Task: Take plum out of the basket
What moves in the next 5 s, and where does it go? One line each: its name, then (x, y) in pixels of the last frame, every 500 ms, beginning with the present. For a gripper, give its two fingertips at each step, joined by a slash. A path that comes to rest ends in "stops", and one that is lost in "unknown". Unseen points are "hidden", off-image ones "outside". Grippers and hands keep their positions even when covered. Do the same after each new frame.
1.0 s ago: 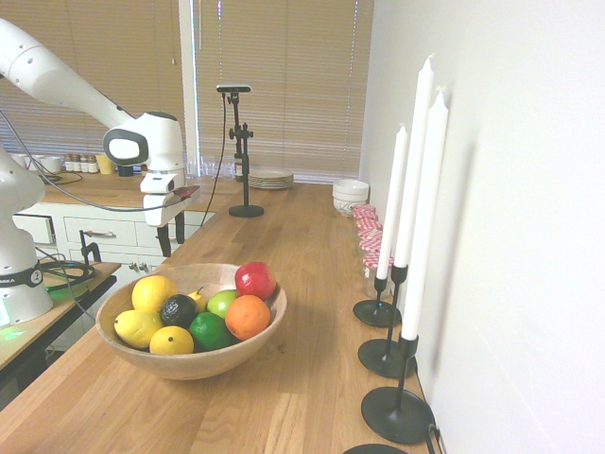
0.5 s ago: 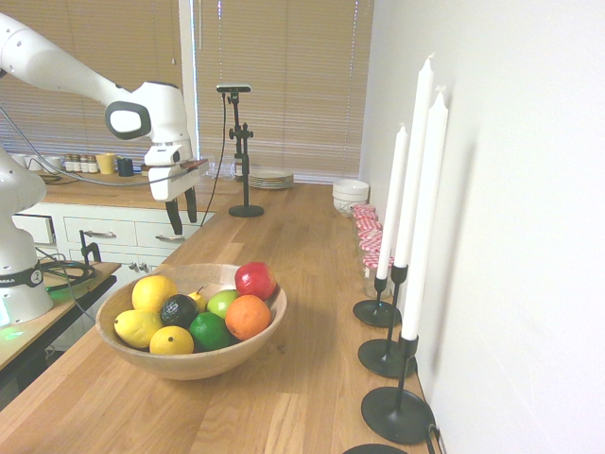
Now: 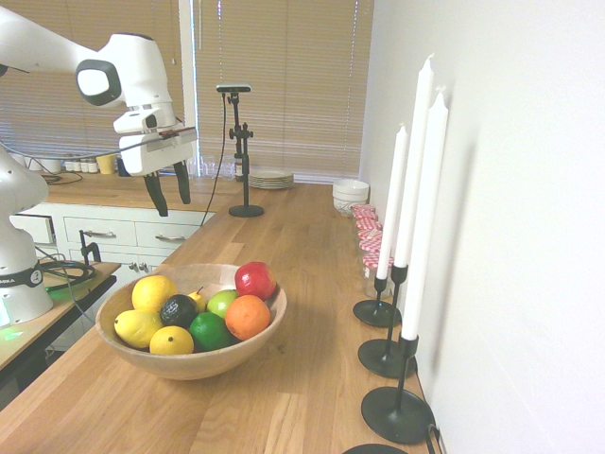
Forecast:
dark plum: (179, 312) (179, 312) (179, 312) (179, 312) (179, 313) (175, 311) (172, 291) (212, 201) (231, 203) (244, 227) (252, 244)
robot gripper with black fingers: (164, 216)/(186, 203) (127, 242)/(164, 225) (155, 284)/(191, 261) (153, 318)/(191, 290) (151, 332)/(186, 306) (149, 335)/(183, 307) (157, 315)/(182, 291) (202, 224)/(216, 207) (222, 223)/(232, 209) (236, 246)/(244, 233) (246, 261)/(252, 248)

